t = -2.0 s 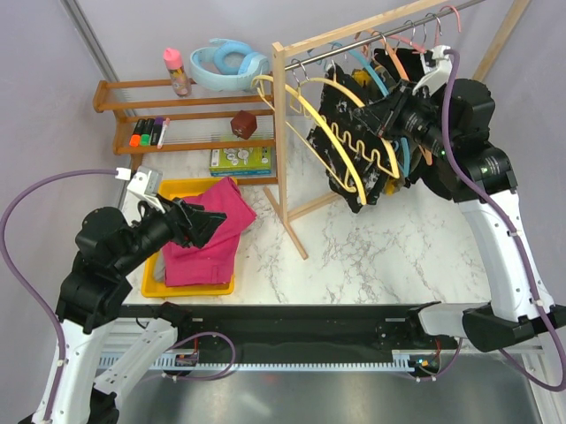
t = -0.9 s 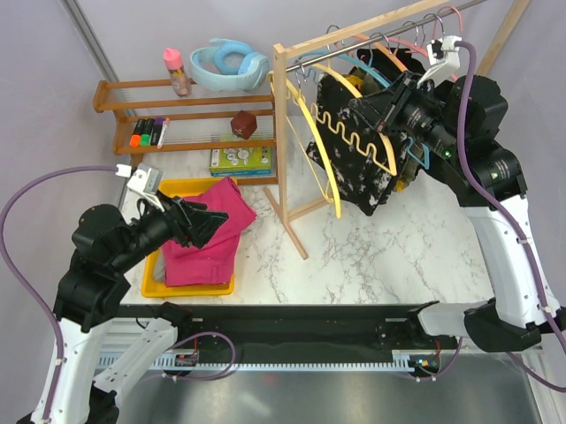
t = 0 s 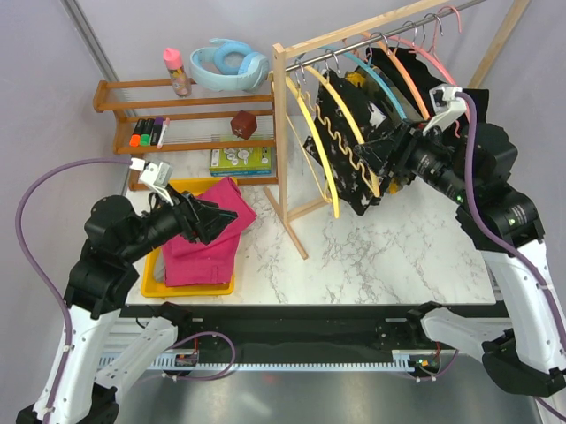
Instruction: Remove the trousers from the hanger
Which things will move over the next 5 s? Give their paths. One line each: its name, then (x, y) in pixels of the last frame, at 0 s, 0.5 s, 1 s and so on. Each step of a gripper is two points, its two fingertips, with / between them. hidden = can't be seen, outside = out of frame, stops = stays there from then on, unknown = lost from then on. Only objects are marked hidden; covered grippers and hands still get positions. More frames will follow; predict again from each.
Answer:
black-and-white patterned trousers: (350, 144) (354, 144) (352, 144) (349, 141) (348, 138) (348, 139) (364, 153) (358, 149) (356, 155) (356, 183) (357, 204)
blue hanger: (370, 104) (373, 104) (373, 104) (371, 106) (370, 106) (367, 106) (371, 109) (369, 99) (362, 104) (360, 134) (360, 158)
camouflage trousers: (384, 131) (385, 131) (384, 131) (383, 131) (384, 127) (384, 127) (385, 126) (387, 123) (385, 123) (382, 119) (379, 117)
yellow hanger with wavy bar: (340, 129) (329, 135) stops
yellow hanger with straight bar: (310, 141) (311, 140) (309, 142) (307, 144) (304, 144) (303, 144) (298, 142) (298, 141) (296, 142) stops
robot's left gripper: (218, 203)/(237, 211) (221, 205)/(239, 213) (222, 206)/(239, 214) (222, 206)/(239, 214) (222, 206)/(240, 214) (222, 205)/(239, 214) (222, 206)/(239, 214) (222, 206)/(239, 214) (229, 213)/(244, 222) (254, 233)/(261, 241) (307, 266)/(322, 281)
robot's right gripper: (359, 147)/(377, 145) (409, 139)/(432, 139) (395, 126)/(416, 126) (380, 124)/(394, 122) (376, 121)/(382, 121) (374, 120)/(377, 120) (381, 106)/(385, 106) (374, 91)/(377, 92) (367, 101)/(370, 102) (368, 138)/(371, 138) (370, 157)/(373, 158)

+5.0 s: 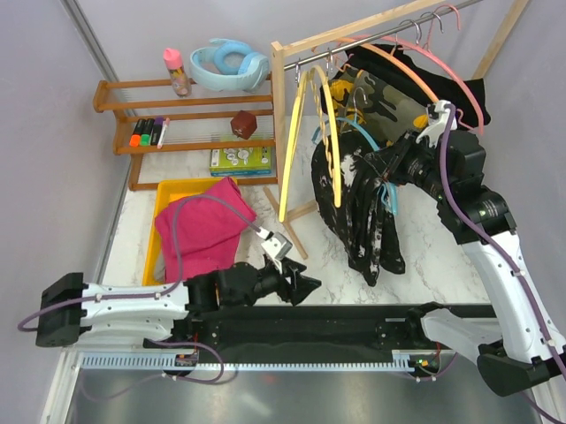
black-and-white patterned trousers: (357, 203) (361, 218) (363, 242) (366, 250) (367, 252) (369, 261) (368, 265) (338, 245) (313, 253) (317, 246) (335, 232)
blue hanger: (360, 157) (363, 175) (364, 196) (367, 206) (370, 211) (370, 220) (365, 233) (363, 234) (343, 227) (344, 220) (357, 213)
yellow hanger with wavy bar: (327, 132) (327, 132) (326, 131) (325, 131) (324, 130) (321, 132) (319, 130) (311, 129) stops
robot's left gripper: (306, 266)/(320, 281) (340, 250)/(364, 270) (353, 240)/(382, 258) (358, 237)/(386, 251) (369, 241)/(378, 246) (377, 254)/(377, 254) (376, 258)/(376, 258) (338, 239)/(338, 239) (292, 247)/(292, 247) (304, 234)/(304, 234) (378, 214)/(378, 214)
robot's right gripper: (370, 156)/(373, 156) (374, 173)/(376, 174) (375, 196)/(378, 197) (379, 207)/(381, 208) (381, 213)/(383, 213) (381, 222)/(383, 222) (380, 235)/(381, 235) (380, 235)/(382, 235) (378, 234)/(380, 235) (379, 239)/(381, 239) (397, 247)/(399, 248)

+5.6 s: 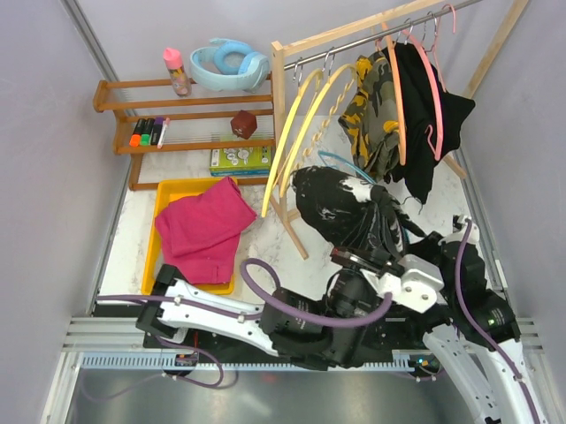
black-and-white patterned trousers: (356, 216) (360, 215) (364, 216) (384, 200) (391, 190) (371, 209) (365, 249) (357, 239) (349, 226) (331, 214) (324, 233)
blue hanger: (371, 205) (374, 203) (371, 205) (379, 203) (376, 189) (365, 213) (379, 244) (380, 249) (379, 253) (387, 256) (383, 256)
yellow hanger with wavy bar: (315, 127) (313, 128) (312, 128) (313, 129) (311, 126) (315, 127) (319, 129) (317, 129) (315, 128) (305, 126) (299, 132)
robot's left gripper: (381, 204)/(381, 204) (382, 203)/(382, 203) (383, 208)/(383, 208) (429, 185)/(429, 185) (441, 193)/(441, 193) (412, 214)/(412, 214) (389, 234)/(389, 234) (372, 204)/(372, 204) (347, 198)/(347, 198) (324, 177)/(324, 177) (331, 170)/(331, 170)
robot's right gripper: (401, 248)/(403, 249) (386, 249)/(388, 249) (403, 239)/(404, 239) (405, 248)/(406, 249) (391, 238)/(392, 238) (387, 247)/(388, 247) (419, 253)/(420, 253) (413, 252)/(417, 252) (408, 246)/(409, 246) (425, 248)/(426, 248) (415, 254)/(416, 255)

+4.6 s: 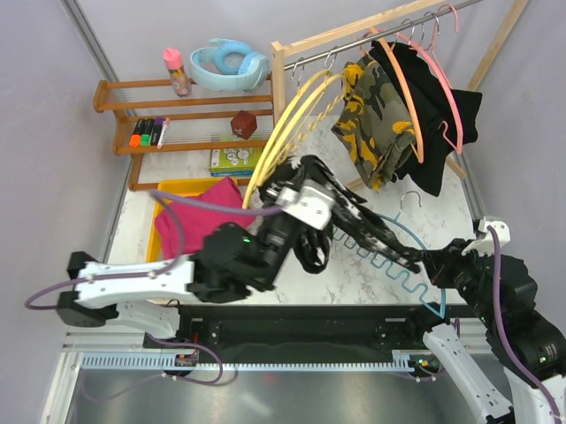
black-and-white patterned trousers: (325, 210) (329, 253) (301, 291) (247, 270) (219, 213) (180, 208) (172, 219) stops
blue hanger: (391, 256) (382, 255) (382, 250) (382, 247) (382, 246) (381, 243) (388, 237) (384, 232) (375, 227) (370, 220) (362, 208)
yellow hanger with wavy bar: (302, 125) (309, 131) (337, 129) (356, 124) (346, 114) (360, 116) (348, 114) (346, 114) (352, 116) (351, 122) (345, 121)
yellow hanger with straight bar: (286, 135) (296, 139) (319, 135) (340, 125) (311, 121) (328, 121) (318, 121) (313, 126) (317, 132) (324, 134) (320, 127)
robot's left gripper: (308, 167)/(308, 167) (347, 197)/(347, 197) (301, 272)/(301, 272) (238, 216)/(238, 216) (187, 151)/(187, 151) (143, 139)/(143, 139) (189, 203)/(189, 203) (183, 207)/(202, 200) (196, 196)/(225, 192) (203, 196)/(229, 195) (206, 194)/(231, 195)
robot's right gripper: (424, 251)/(425, 251) (414, 252)/(415, 252) (414, 249)/(415, 249) (414, 246)/(415, 246) (415, 244)/(415, 244) (412, 240)/(413, 241) (424, 231)/(425, 231) (411, 232)/(412, 232) (408, 215)/(409, 215) (401, 212)/(402, 212) (391, 193)/(392, 192)

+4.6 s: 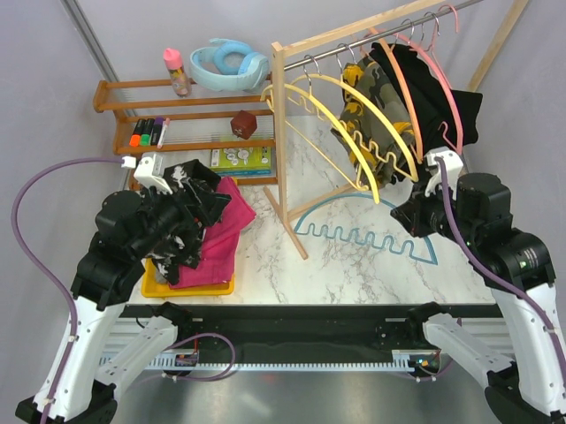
blue hanger: (367, 219) (360, 204) (367, 205) (377, 206) (375, 174) (366, 121) (364, 101) (359, 109) (343, 122) (331, 123) (332, 129)
yellow hanger with wavy bar: (353, 124) (341, 120) (345, 124) (341, 124) (340, 124) (340, 123) (342, 123) (344, 127) (328, 131) (312, 130) (312, 138)
yellow hanger with straight bar: (325, 138) (318, 122) (329, 133) (320, 128) (319, 129) (321, 129) (322, 132) (321, 135) (313, 134) (308, 131) (308, 138)
robot's left gripper: (204, 195)/(229, 195) (206, 194)/(231, 194) (208, 193)/(233, 194) (208, 194)/(232, 196) (211, 195)/(234, 198) (215, 197)/(238, 200) (215, 196)/(238, 199) (217, 196)/(239, 200) stops
robot's right gripper: (395, 210)/(396, 210) (390, 192)/(390, 192) (397, 194)/(398, 194) (416, 205)/(417, 205) (403, 158)/(404, 158) (399, 108)/(400, 108) (390, 85)/(391, 85) (389, 97)/(390, 97) (383, 120)/(384, 119) (356, 134)/(372, 127) (394, 144)/(418, 141)

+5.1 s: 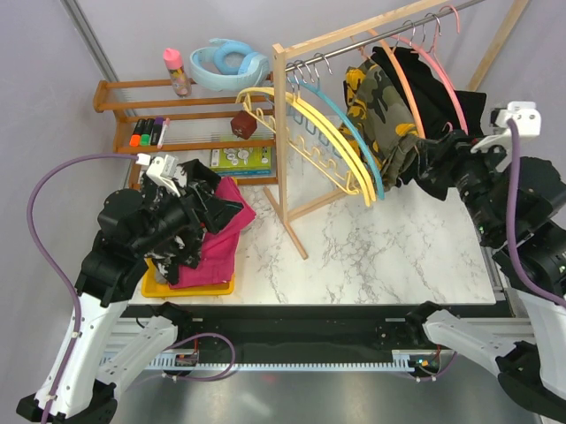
blue hanger: (333, 132) (329, 128) (328, 129) (327, 130) (324, 130) (321, 129) (315, 135) stops
camouflage trousers: (376, 125) (373, 125) (372, 124) (370, 124) (369, 132) (368, 143) (366, 185) (378, 233) (382, 251) (384, 256) (385, 256)
orange hanger: (399, 93) (398, 93) (396, 93) (395, 94) (388, 94) (380, 95) (374, 138) (392, 187) (395, 209) (397, 215) (398, 216)
yellow hanger with wavy bar: (313, 141) (311, 137) (309, 139) (306, 141) (306, 141) (307, 141) (303, 143) (305, 141) (303, 142) stops
yellow hanger with straight bar: (309, 141) (304, 137) (302, 140) (300, 143) (299, 144) (299, 143) (295, 146) stops
robot's left gripper: (220, 198)/(242, 203) (222, 200)/(243, 206) (223, 200)/(243, 206) (234, 202)/(249, 212) (241, 209)/(252, 221) (250, 218)/(259, 228) (310, 266)/(321, 292) (362, 254)/(388, 284) (387, 249)/(418, 277) (385, 248)/(409, 268) (385, 249)/(415, 274)
robot's right gripper: (419, 139)/(445, 139) (401, 99)/(439, 99) (406, 111)/(418, 110) (397, 110)/(400, 110) (393, 99)/(396, 98) (381, 91)/(384, 91) (374, 142)/(376, 142) (399, 203)/(402, 204) (400, 217)/(402, 217) stops

